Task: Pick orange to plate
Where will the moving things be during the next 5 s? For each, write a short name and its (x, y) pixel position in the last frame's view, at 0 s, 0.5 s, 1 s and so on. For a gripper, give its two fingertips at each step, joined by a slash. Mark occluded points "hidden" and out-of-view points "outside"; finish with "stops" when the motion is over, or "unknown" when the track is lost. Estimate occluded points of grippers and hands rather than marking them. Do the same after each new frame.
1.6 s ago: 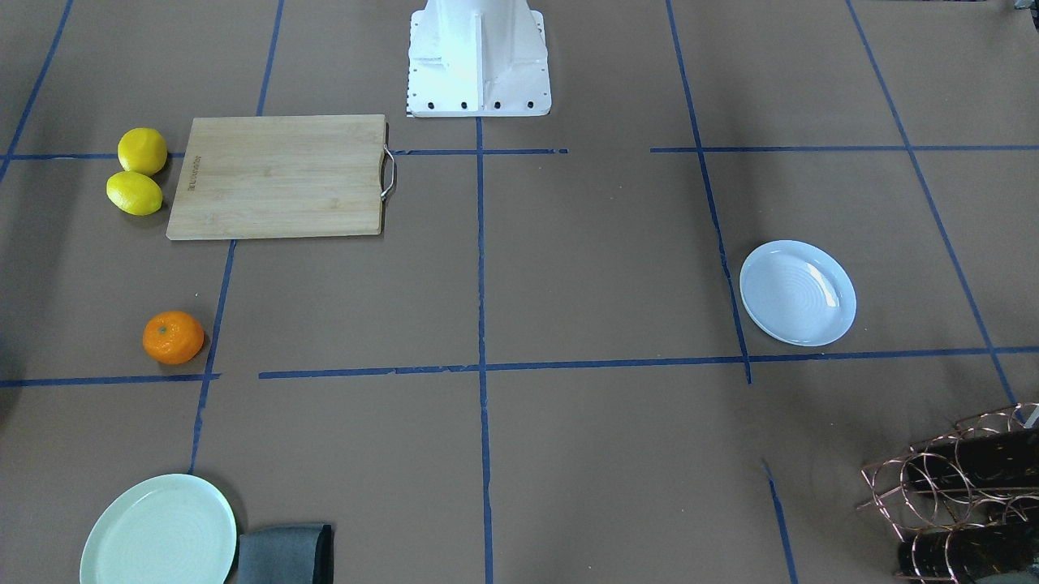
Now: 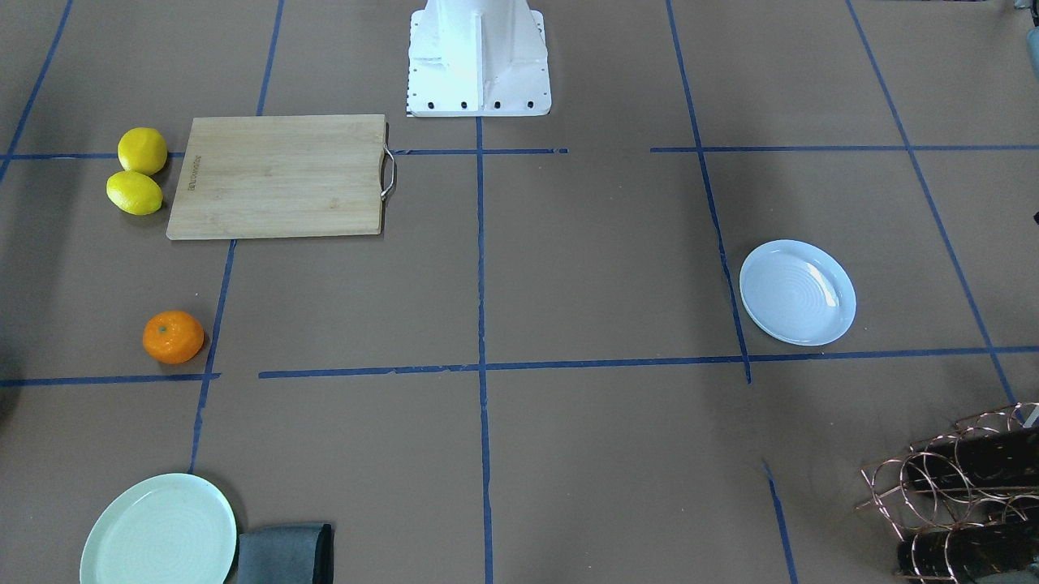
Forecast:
robot's left gripper: outside (985, 266)/(927, 250) (932, 286)/(880, 283) (897, 313)/(848, 311) (878, 322)/(833, 321) (874, 322)/(833, 321) (858, 317)/(820, 315) (851, 314)/(820, 313) (858, 306)/(829, 304) stops

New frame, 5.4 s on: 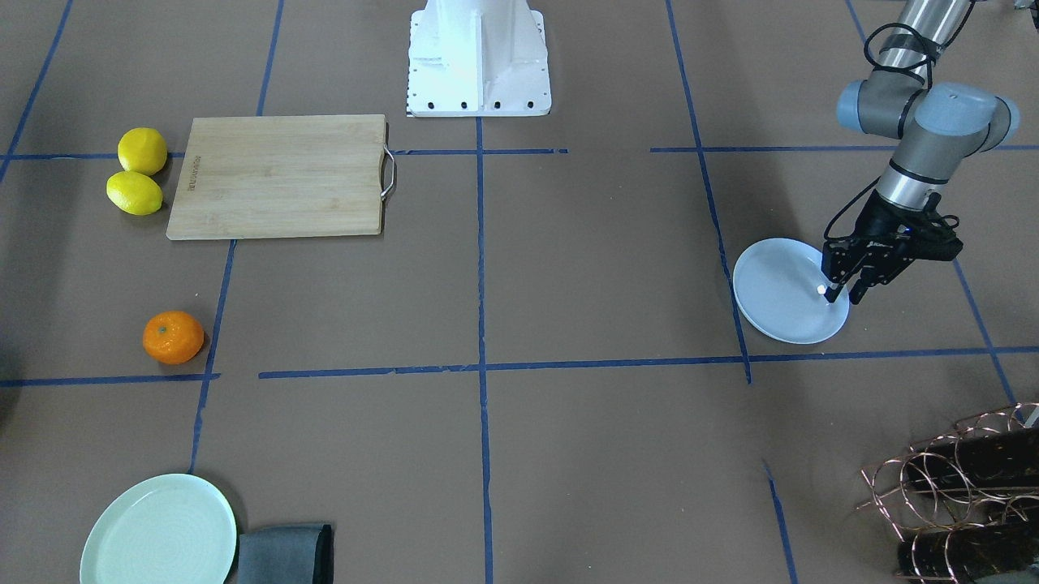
pale blue plate: (791, 290) (774, 277) (766, 262) (726, 309) (651, 318) (554, 301) (489, 291) (489, 295) stops
robot's left gripper: (852, 304)/(827, 302) (836, 302)/(835, 302) (825, 272)/(824, 272) (822, 309)/(821, 309) (680, 318)/(678, 318) (562, 286)/(561, 287) (544, 280)/(541, 280) (551, 268)/(518, 270) (570, 255)/(515, 254) (582, 257)/(526, 255) (586, 259)/(529, 257)
robot's right gripper: outside outside outside outside outside (3, 260)/outside (59, 272)/outside (101, 280)/(31, 287) (145, 308)/(77, 317) (174, 327)/(109, 336) (188, 329)/(124, 337)

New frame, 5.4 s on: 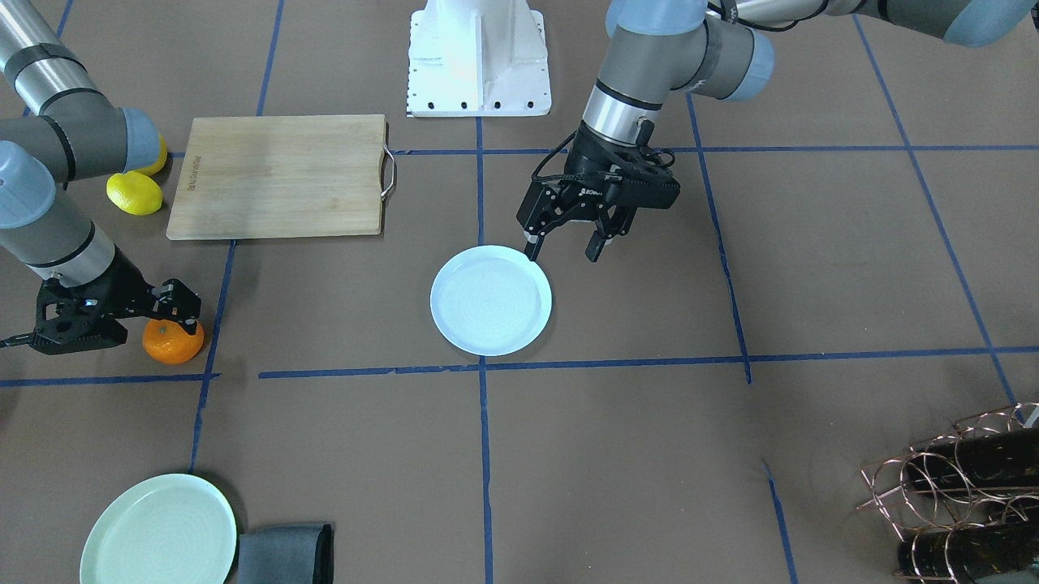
orange: (174, 337) (176, 338) (178, 339) (179, 340) (196, 337) (261, 319) (391, 290) (465, 281) (477, 295) (489, 309) (491, 310)
robot's left gripper: (587, 260)/(530, 258) (588, 261)/(532, 259) (591, 261)/(535, 260) (591, 261)/(535, 259) (602, 267)/(544, 263) (674, 301)/(609, 295) (824, 320)/(752, 309) (891, 312)/(815, 297) (909, 308)/(835, 294) (924, 310)/(851, 300) (1036, 282)/(960, 269)
robot's right gripper: (191, 331)/(127, 339) (200, 330)/(137, 337) (210, 333)/(147, 341) (212, 344)/(151, 352) (197, 350)/(149, 357) (288, 329)/(238, 334) (449, 291)/(399, 296) (527, 283)/(481, 287) (518, 294)/(469, 297) (510, 309)/(445, 313) (314, 343)/(229, 355)

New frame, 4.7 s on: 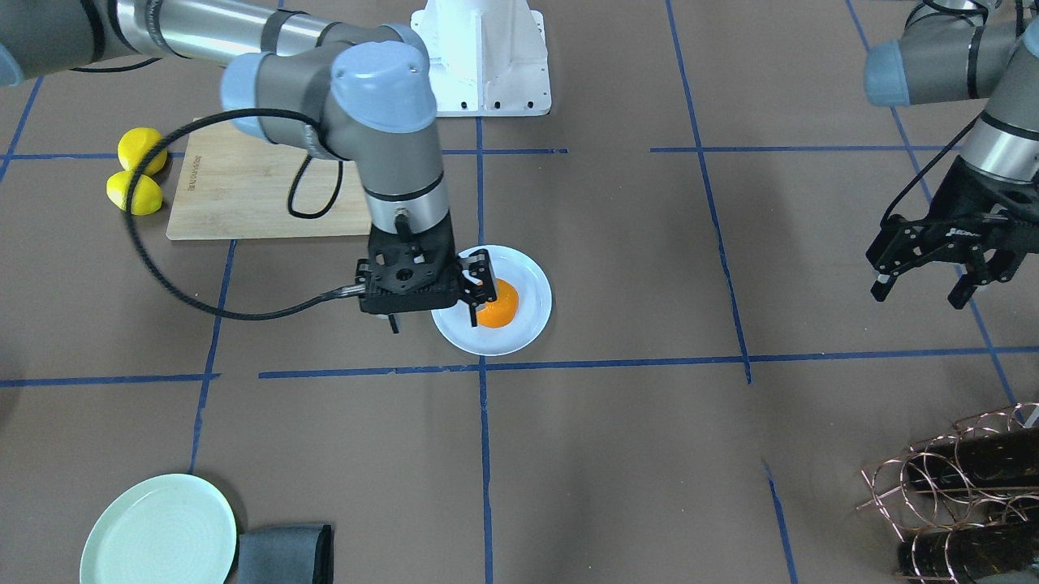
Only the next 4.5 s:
robot's left gripper: (946, 309)/(873, 300) outside/(1012, 240) outside outside outside outside outside outside stops
robot's right gripper: (471, 325)/(400, 330) (211, 339)/(120, 355) outside outside outside outside outside outside stops

